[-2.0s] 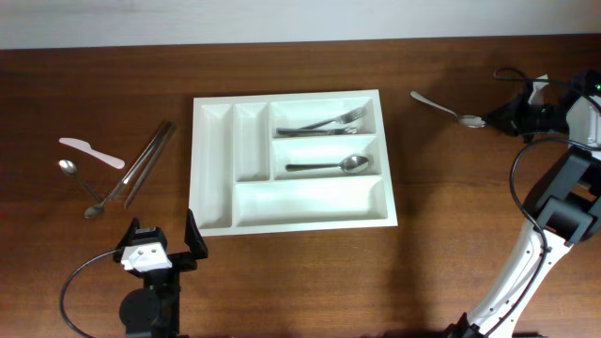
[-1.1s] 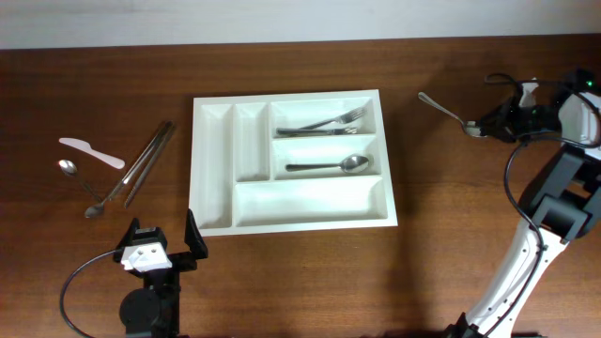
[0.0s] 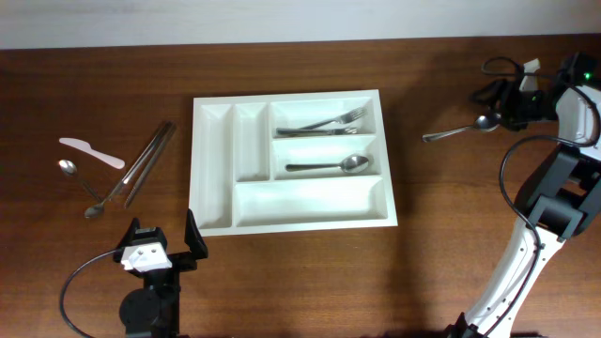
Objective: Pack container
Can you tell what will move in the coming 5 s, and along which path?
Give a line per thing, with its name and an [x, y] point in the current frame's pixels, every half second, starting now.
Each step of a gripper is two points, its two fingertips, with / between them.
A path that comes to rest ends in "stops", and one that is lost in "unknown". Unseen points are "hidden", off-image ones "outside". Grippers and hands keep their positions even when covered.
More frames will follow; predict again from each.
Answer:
large metal spoon: [465, 128] [465, 128] [465, 128] [465, 128] [458, 129] [444, 130] [441, 128] [447, 110] [429, 105] [393, 115] [367, 136]
robot's right gripper: [471, 98]/[486, 114] [482, 94]/[498, 110] [496, 99]/[513, 117] [492, 104]/[510, 121] [471, 102]/[487, 115] [471, 114]/[473, 116] [472, 113]/[472, 113] [478, 92]/[478, 92] [481, 72]/[481, 73] [418, 86]/[418, 86] [386, 104]/[386, 104]

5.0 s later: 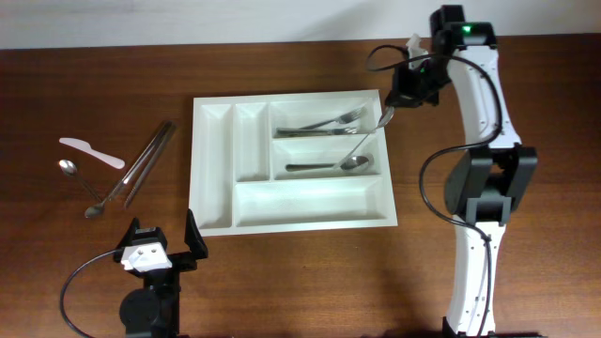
large metal spoon: [367, 136] [347, 145] [333, 153] [331, 166] stops
robot's left gripper: [138, 220]/[189, 212] [138, 220]/[189, 212] [138, 220]/[189, 212] [138, 220]/[189, 212] [138, 220]/[189, 212] [138, 220]/[189, 212] [138, 220]/[189, 212] [132, 215]/[184, 206] [93, 200]/[153, 185] [142, 170]/[193, 166] [162, 192]/[206, 185]
robot's right gripper: [386, 104]/[386, 104] [364, 116]/[364, 116] [352, 132]/[353, 132] [354, 147]/[359, 147] [352, 143]/[370, 144] [435, 98]/[477, 114] [498, 100]/[537, 124] stops

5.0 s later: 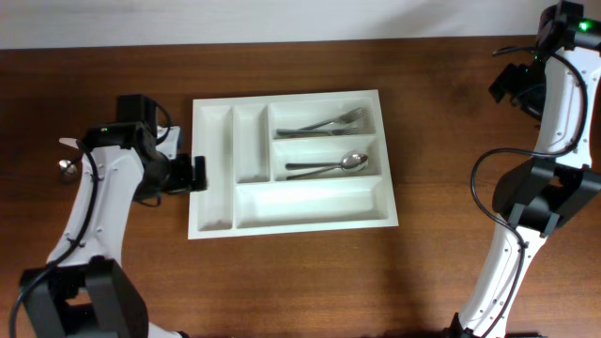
metal tongs: hidden [146, 161] [146, 161] [146, 161] [146, 162] [148, 164] [146, 164] [152, 152] [220, 161] [288, 169] [325, 190]
robot's left gripper: [162, 192]/[206, 185] [92, 162]/[140, 150] [91, 139]/[138, 132] [114, 169]/[157, 165] [123, 185]/[163, 181] [142, 187]/[160, 184] [152, 185]/[152, 185] [133, 149]/[133, 149] [172, 122]/[172, 122] [269, 170]/[269, 170] [303, 210]/[303, 210]

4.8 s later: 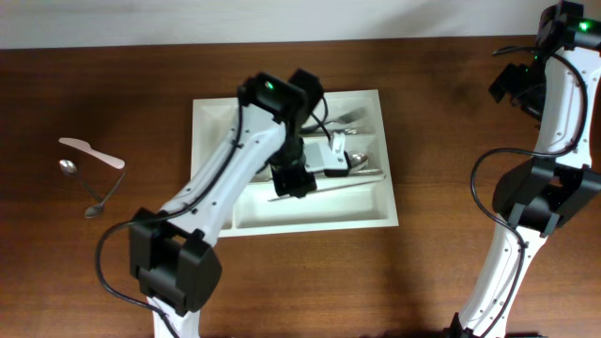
metal tongs: [326, 184] [324, 198] stops
robot's left gripper: [303, 195]/[303, 195] [304, 211]/[304, 211] [299, 202]/[301, 213] [255, 106]/[273, 125] [119, 105]/[152, 101] [106, 145]/[143, 121] [119, 171]/[147, 142] [97, 178]/[118, 143] [112, 168]/[122, 153] [119, 180]/[130, 165] [109, 182]/[125, 162]

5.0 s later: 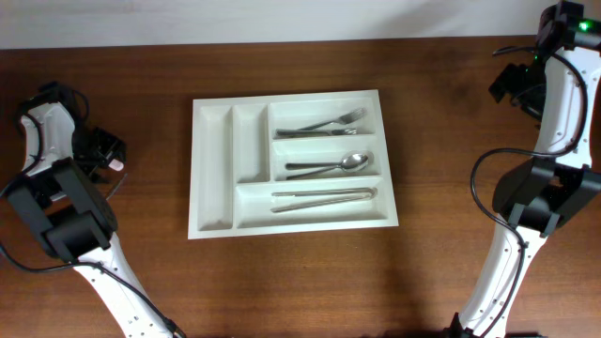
pale pink plastic knife: [91, 153] [89, 154] [88, 154] [77, 137] [109, 96] [183, 79] [244, 96] [249, 107] [248, 112] [254, 127] [260, 141]
robot's left gripper: [109, 182]/[125, 162] [108, 171]/[111, 168] [108, 174]/[112, 169] [93, 151]/[98, 146] [99, 106]/[104, 102] [197, 97]/[202, 95] [249, 129]/[254, 127] [236, 131]/[243, 130] [246, 134]/[252, 134] [245, 157]/[252, 155] [251, 163]/[267, 161]

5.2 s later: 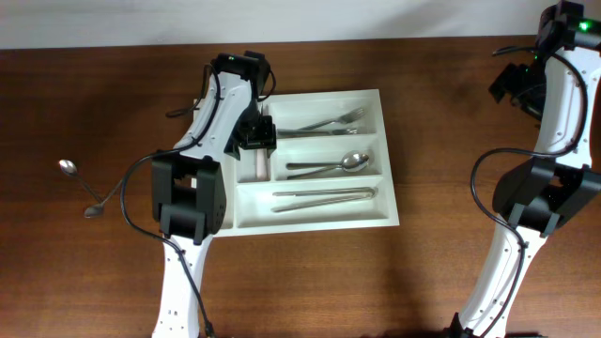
small metal spoon: [80, 180] [80, 180] [80, 180] hidden [80, 180] [80, 180] [80, 180] [83, 178] [98, 167] [111, 139] [148, 127]
robot's left gripper: [243, 159]/[270, 156] [217, 134]/[246, 129] [148, 124]/[177, 113] [95, 182]/[116, 162] [54, 175]/[69, 153] [68, 185]/[82, 165] [66, 176]/[78, 160] [72, 172]/[77, 165] [86, 160]/[91, 152] [101, 125]/[104, 117] [135, 96]/[143, 91]

